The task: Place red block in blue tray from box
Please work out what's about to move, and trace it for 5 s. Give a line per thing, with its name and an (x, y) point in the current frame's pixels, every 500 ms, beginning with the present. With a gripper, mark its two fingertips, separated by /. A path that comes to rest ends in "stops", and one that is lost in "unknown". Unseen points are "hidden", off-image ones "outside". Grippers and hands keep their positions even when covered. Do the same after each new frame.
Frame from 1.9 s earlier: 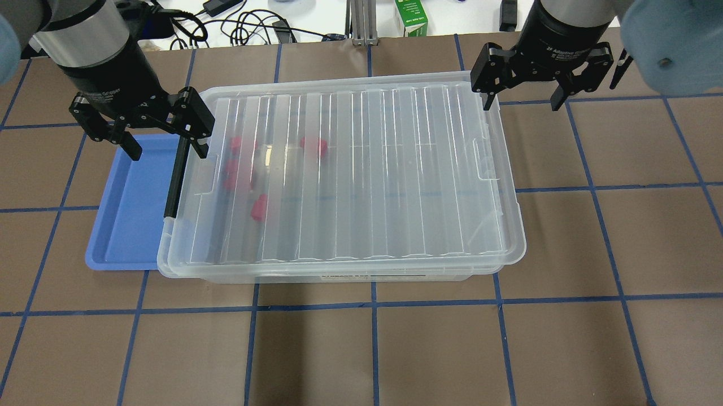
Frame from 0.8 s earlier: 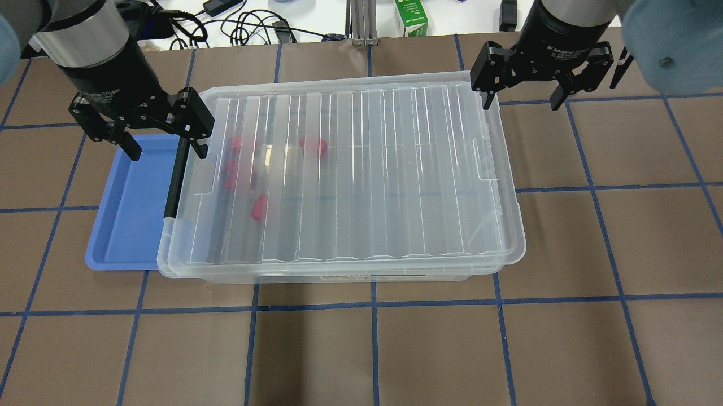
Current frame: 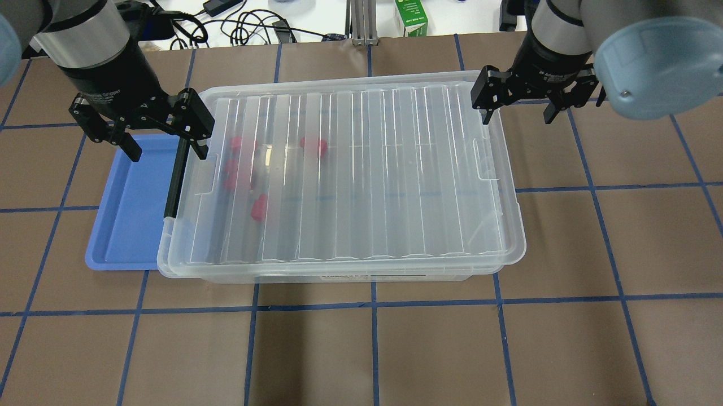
clear plastic lid: (346, 173) (346, 173) (347, 173) (356, 173) (380, 172) (404, 171) (426, 171) (448, 171) (464, 172) (480, 173) (488, 173)
robot's left gripper: (142, 158)/(203, 155) (142, 158)/(203, 155) (142, 158)/(203, 155) (143, 156)/(204, 153) (141, 156)/(203, 153) (141, 156)/(202, 154) (140, 156)/(202, 154) (140, 156)/(202, 153) (141, 156)/(202, 153) (145, 153)/(205, 150) (163, 162)/(218, 159)
robot's right gripper: (488, 120)/(544, 120) (495, 148)/(544, 148) (495, 153)/(543, 152) (508, 152)/(556, 149) (527, 151)/(575, 146) (552, 150)/(601, 143) (572, 150)/(621, 142) (596, 152)/(645, 142) (613, 153)/(664, 141) (631, 154)/(682, 142) (641, 156)/(692, 142)

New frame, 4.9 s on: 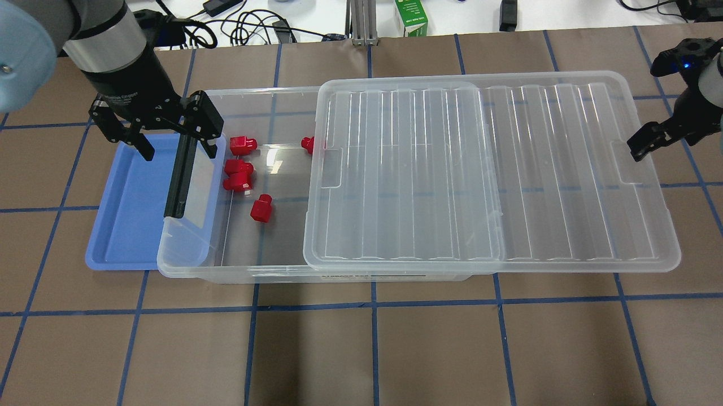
red block: (261, 208) (261, 208) (261, 208) (261, 208) (261, 208) (261, 208) (261, 208) (259, 208) (256, 199) (239, 170) (205, 139)
robot's left gripper: (155, 157)/(212, 154) (184, 177)/(234, 177) (200, 198)/(246, 202) (214, 208)/(258, 213) (222, 206)/(263, 212) (232, 210)/(271, 216) (239, 213)/(276, 219) (250, 216)/(275, 220) (255, 211)/(268, 214) (244, 180)/(259, 182) (208, 143)/(225, 145)
robot's right gripper: (638, 155)/(688, 141) (647, 157)/(698, 144) (643, 153)/(694, 141) (664, 134)/(720, 123) (694, 122)/outside (623, 108)/(690, 106) (537, 81)/(601, 84) (514, 79)/(576, 82) (506, 87)/(568, 89) stops

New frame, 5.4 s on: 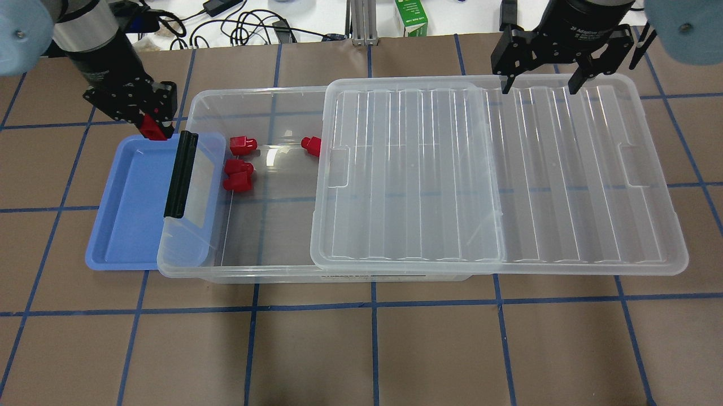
clear plastic lid: (495, 175) (495, 175) (495, 175) (495, 175) (495, 175) (495, 175) (495, 175) (495, 175) (495, 175) (487, 175) (477, 174)
red block: (152, 127) (143, 147) (134, 166) (135, 183) (142, 192) (147, 197) (150, 200) stops
robot's left gripper: (154, 136)/(172, 136) (121, 148)/(139, 148) (119, 172)/(135, 171) (138, 193)/(152, 192) (141, 204)/(155, 203) (148, 207)/(161, 205) (150, 210)/(165, 209) (137, 205)/(169, 202) (115, 184)/(154, 181) (112, 152)/(158, 148) (119, 158)/(171, 155)
robot's right gripper: (507, 88)/(568, 89) (507, 87)/(569, 88) (508, 87)/(570, 88) (512, 86)/(574, 87) (523, 83)/(586, 83) (613, 77)/(678, 73) (702, 108)/outside (684, 158)/outside (669, 173)/(718, 169) (659, 178)/(707, 176) (651, 177)/(700, 175)

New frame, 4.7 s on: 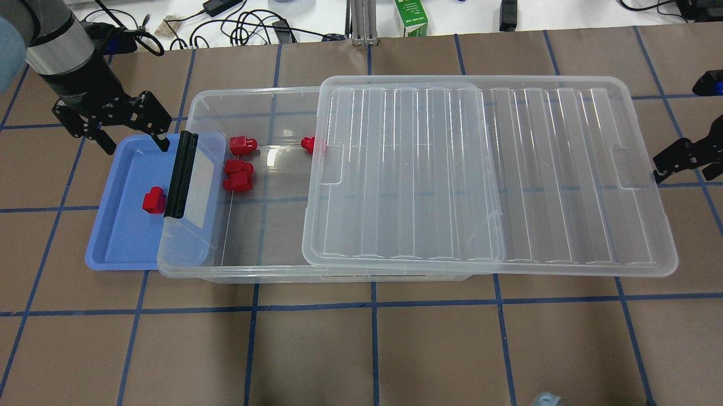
clear plastic lid: (485, 175) (471, 174) (453, 172) (430, 172) (402, 172) (373, 173) (352, 173) stops
robot's left gripper: (116, 152)/(166, 149) (134, 156)/(188, 153) (155, 156)/(213, 153) (156, 165)/(215, 161) (153, 167)/(212, 163) (152, 167)/(212, 164) stops
robot's right gripper: (656, 178)/(705, 176) (641, 174)/(690, 173) (622, 171)/(671, 170) (597, 166)/(646, 166) (567, 161)/(616, 163) (541, 159)/(591, 160) (518, 157)/(568, 159) (521, 146)/(571, 147) (542, 125)/(600, 126) (553, 128)/(618, 130) (502, 123)/(565, 128)

